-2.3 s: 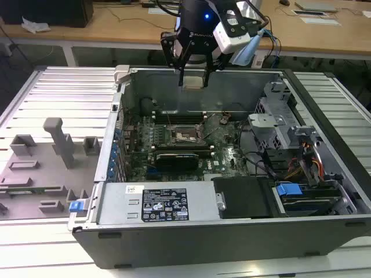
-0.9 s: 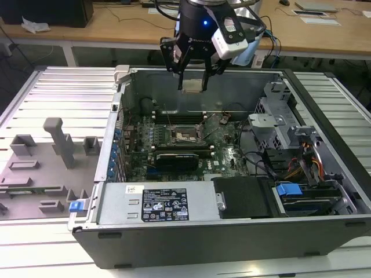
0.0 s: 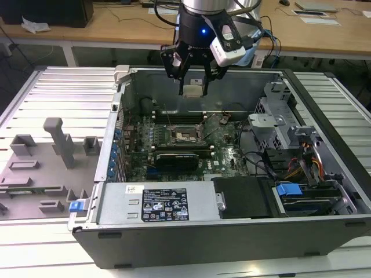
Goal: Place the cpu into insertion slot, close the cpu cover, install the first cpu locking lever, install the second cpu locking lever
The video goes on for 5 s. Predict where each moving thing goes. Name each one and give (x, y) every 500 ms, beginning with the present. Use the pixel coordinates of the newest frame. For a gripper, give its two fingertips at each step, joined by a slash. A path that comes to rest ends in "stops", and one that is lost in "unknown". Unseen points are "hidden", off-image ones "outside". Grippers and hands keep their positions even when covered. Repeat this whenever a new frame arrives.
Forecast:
silver square CPU: (193, 91) (193, 93) (192, 94) (192, 96) (192, 97) (192, 100) (192, 103) (192, 106) (191, 109) stops
gripper: (203, 93)/(183, 93) (202, 95)/(183, 94) (202, 96)/(182, 95) (202, 97)/(182, 97) (202, 99)/(182, 98) (202, 101)/(183, 101) (201, 104)/(182, 104) (200, 109)/(182, 109) (201, 111)/(182, 110) (201, 112)/(183, 110) (202, 114)/(184, 110)

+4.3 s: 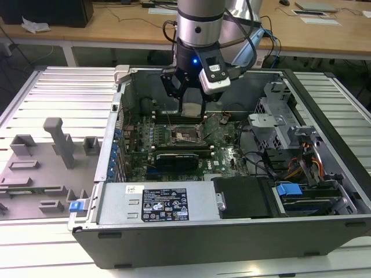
gripper: (201, 112)/(183, 110) (202, 114)/(183, 110) (202, 115)/(184, 110) (202, 116)/(185, 110) (202, 118)/(186, 110) (202, 119)/(187, 110) (201, 120)/(189, 111) (201, 121)/(190, 111) (201, 122)/(191, 111) stops

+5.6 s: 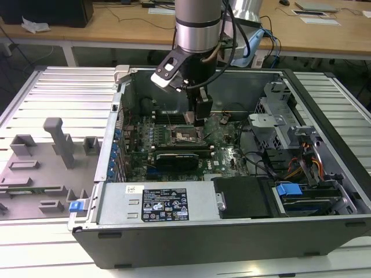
silver square CPU: (193, 118) (193, 118) (192, 120) (190, 122) (189, 123) (188, 124) (187, 125) (187, 127) (187, 128) stops
gripper: (198, 125)/(193, 113) (198, 125)/(193, 113) (196, 127)/(192, 114) (194, 129)/(191, 117) (191, 130)/(189, 118) (190, 131)/(188, 119) (189, 132)/(188, 120) (191, 132)/(189, 120) (190, 135)/(188, 122) stops

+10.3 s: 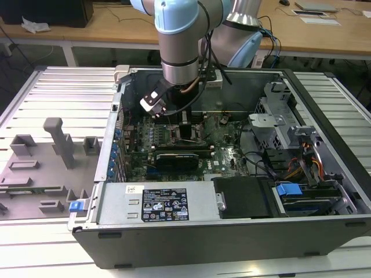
gripper: (186, 141)/(185, 127) (187, 139)/(185, 125) (186, 138)/(186, 127) (186, 134)/(186, 131) (186, 133)/(186, 132) (185, 132)/(185, 132) (186, 133)/(186, 132) (186, 133)/(186, 133) (186, 133)/(186, 133) (186, 129)/(186, 129) (187, 125)/(187, 125)

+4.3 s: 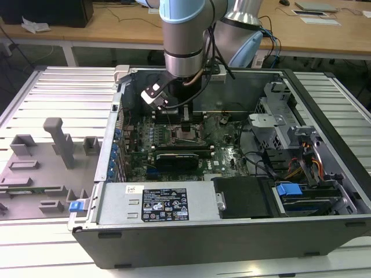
gripper: (186, 131)/(186, 131) (186, 127)/(186, 127) (187, 122)/(187, 121) (187, 117)/(187, 117) (185, 117)/(185, 117) (186, 117)/(186, 117) stops

